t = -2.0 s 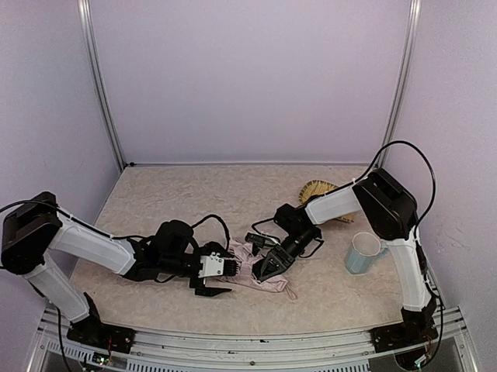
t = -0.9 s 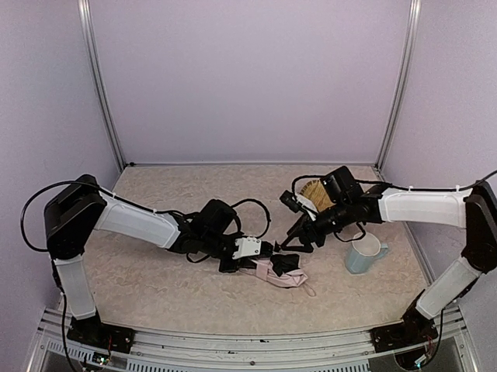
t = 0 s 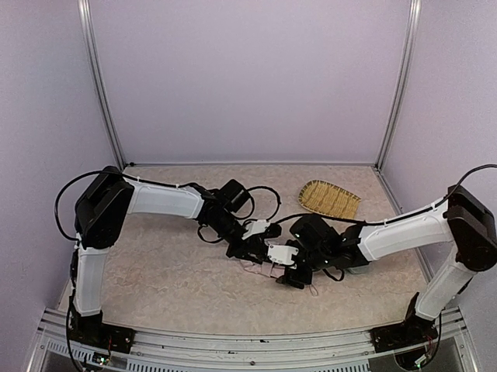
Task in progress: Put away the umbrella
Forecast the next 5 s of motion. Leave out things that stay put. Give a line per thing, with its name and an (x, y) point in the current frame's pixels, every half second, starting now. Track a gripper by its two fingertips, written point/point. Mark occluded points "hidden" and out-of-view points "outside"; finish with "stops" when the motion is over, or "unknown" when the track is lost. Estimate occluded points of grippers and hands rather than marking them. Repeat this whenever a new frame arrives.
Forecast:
pink folding umbrella: (272, 264) (269, 262) (268, 259) (267, 218) (254, 171) (254, 172) (257, 178) (254, 192) (252, 238) (255, 266) (256, 275)
robot's left gripper: (262, 260)/(261, 264) (255, 257)/(254, 263) (228, 218)/(234, 249) (203, 178)/(213, 191) (228, 208)/(234, 227) (244, 200)/(248, 212) (238, 212)/(239, 212) (246, 203)/(246, 204) (246, 219)/(246, 219) (246, 240)/(246, 240) (233, 192)/(239, 205)
robot's right gripper: (277, 282)/(281, 258) (274, 267)/(275, 260) (271, 261)/(272, 257) (276, 221)/(277, 218) (265, 167)/(266, 164) (264, 168)/(265, 164) (270, 167)/(271, 164) (266, 193)/(266, 189) (259, 259)/(259, 254) (257, 279)/(257, 275) (258, 282)/(257, 278)

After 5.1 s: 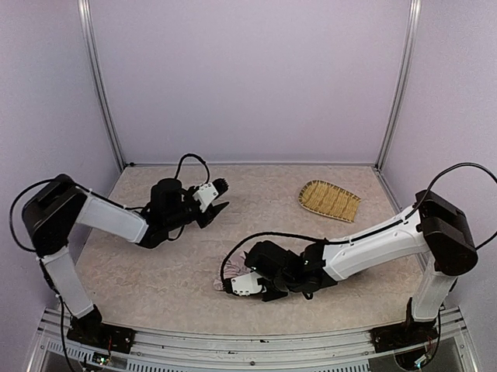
pink folding umbrella: (256, 275) (258, 275) (256, 275) (255, 275) (257, 274) (261, 272) (263, 273) (263, 273) (263, 273) (262, 275) (265, 268)
robot's left gripper: (220, 191)/(228, 203) (209, 254)/(216, 279) (230, 251)/(233, 283) (234, 268)/(234, 295) (231, 271)/(232, 287) (238, 267)/(238, 283) stops
robot's right gripper: (257, 283)/(256, 278) (258, 282)/(257, 278) (259, 281)/(258, 278) (258, 283)/(257, 279) (255, 282)/(254, 277) (260, 299)/(257, 264) (268, 259)/(277, 221) (259, 229)/(268, 223) (258, 259)/(262, 258) (258, 240)/(258, 240) (257, 228)/(257, 228)

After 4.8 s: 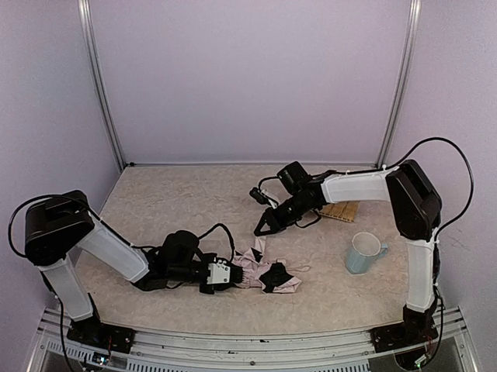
pink folding umbrella: (263, 274) (269, 259) (272, 253) (273, 249) (273, 248) (273, 247) (272, 245) stops
robot's left gripper: (240, 272)/(239, 285) (245, 259)/(245, 271) (251, 250)/(253, 259) (252, 249)/(254, 256) (253, 249)/(255, 254) (252, 246)/(254, 251) stops
robot's right gripper: (257, 232)/(257, 232) (257, 224)/(257, 224) (259, 240)/(259, 240) (260, 251)/(260, 251) (267, 259)/(267, 259) (273, 266)/(276, 264) (281, 271)/(284, 269) (269, 252)/(269, 252) (281, 257)/(281, 257) (262, 227)/(273, 199) (271, 250)/(270, 229)

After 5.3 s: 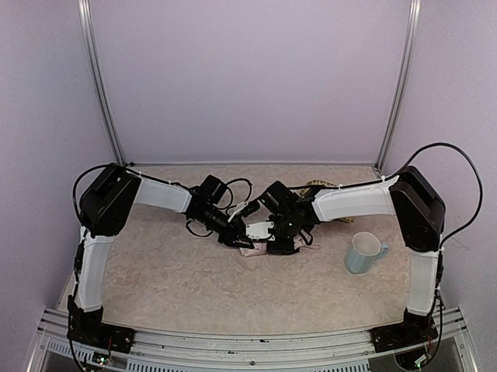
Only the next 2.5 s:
pink folding umbrella: (272, 243) (274, 240) (282, 227) (278, 229) stops
robot's left gripper: (252, 244)/(253, 249) (229, 232)/(236, 245) (197, 206)/(218, 218) (189, 199)/(212, 210) (152, 184)/(179, 190) (115, 194)/(143, 193)
robot's right gripper: (270, 251)/(269, 238) (270, 248)/(270, 239) (277, 230)/(283, 224) (266, 219)/(288, 202) (366, 177)/(390, 178) (382, 194)/(407, 199)

